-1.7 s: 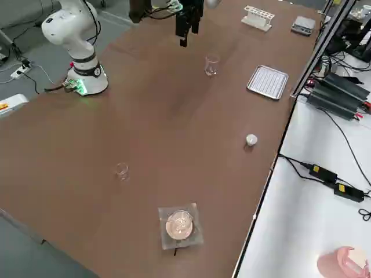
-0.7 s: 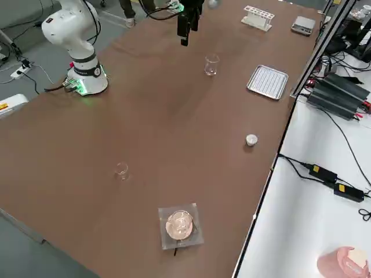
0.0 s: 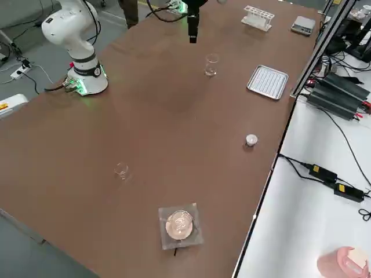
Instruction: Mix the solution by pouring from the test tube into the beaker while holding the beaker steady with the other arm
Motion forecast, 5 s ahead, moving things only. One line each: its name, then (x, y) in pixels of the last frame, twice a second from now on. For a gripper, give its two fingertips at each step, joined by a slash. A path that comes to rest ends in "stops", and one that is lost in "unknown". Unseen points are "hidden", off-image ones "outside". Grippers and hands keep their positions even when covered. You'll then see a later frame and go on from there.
left gripper: (193, 42)/(195, 28) (208, 58)/(205, 43) (220, 72)/(212, 57) (225, 78)/(209, 65) (225, 81)/(207, 68) (223, 81)/(205, 70) (220, 78)/(204, 68) (218, 74)/(203, 66) (217, 71)/(203, 64) stops
right gripper: outside outside outside (269, 6)/(259, 1) (267, 9)/(257, 4) (265, 12)/(255, 8) (263, 12)/(257, 9) stops

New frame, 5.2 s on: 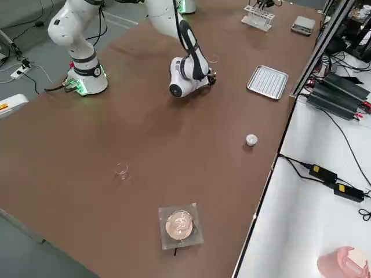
glass test tube: (259, 13) (260, 9) (261, 4) (262, 2) (262, 7) (262, 13) (261, 19) (256, 30) (243, 39) (229, 47) (223, 51)
right gripper: (262, 9)/(259, 8) outside outside outside outside outside (263, 15)/(260, 13) (258, 25)/(255, 24) (246, 34)/(243, 33) (233, 42)/(229, 41) (227, 47)/(223, 45)

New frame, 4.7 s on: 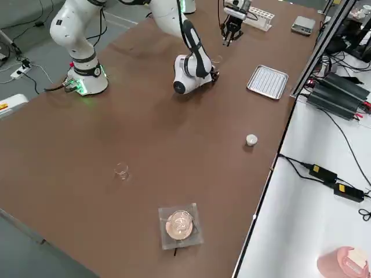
glass test tube: (224, 50) (223, 51) (223, 52) (222, 53) (221, 54) (221, 54) (222, 53) (222, 53) (222, 53) (223, 52) (233, 46)
right gripper: (228, 46)/(224, 44) (227, 47)/(223, 45) (227, 49)/(223, 47) (226, 50)/(222, 48) (226, 51)/(222, 49) (226, 51)/(222, 49) (226, 50)/(222, 48) (226, 50)/(222, 48) (226, 50)/(222, 48) (228, 49)/(224, 47) (237, 43)/(232, 42)

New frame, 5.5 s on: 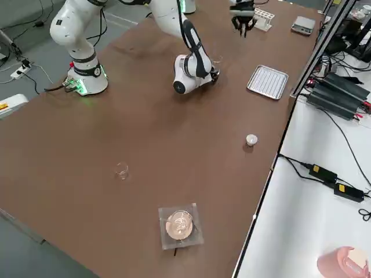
glass test tube: (242, 41) (257, 24) (273, 7) hidden hidden hidden hidden hidden hidden hidden hidden
left gripper: (219, 70)/(208, 65) (220, 71)/(207, 64) (220, 72)/(206, 64) (220, 72)/(206, 64) (220, 73)/(205, 64) (220, 74)/(205, 65) (221, 77)/(205, 68) (226, 80)/(212, 69) (233, 84)/(220, 70) (238, 86)/(227, 70) (238, 84)/(233, 67)
right gripper: (245, 37)/(241, 36) (261, 21)/(257, 20) (276, 6)/(272, 4) outside outside outside outside outside outside outside outside

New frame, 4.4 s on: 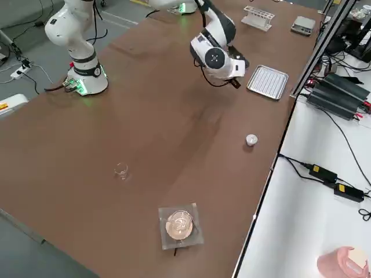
left gripper: (238, 87)/(226, 71) (238, 84)/(232, 68) (238, 82)/(237, 65) (237, 77)/(241, 61) (229, 64)/(237, 48) (222, 51)/(232, 36) (204, 42)/(218, 28) (185, 34)/(200, 21) (178, 35)/(195, 22) (179, 41)/(196, 28) (180, 45)/(197, 33)

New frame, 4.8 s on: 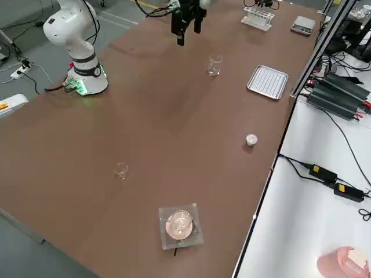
right gripper: (262, 8)/(259, 7) (262, 9)/(258, 8) (262, 10)/(258, 9) (263, 10)/(258, 8) (271, 3)/(259, 1) outside outside outside outside outside outside

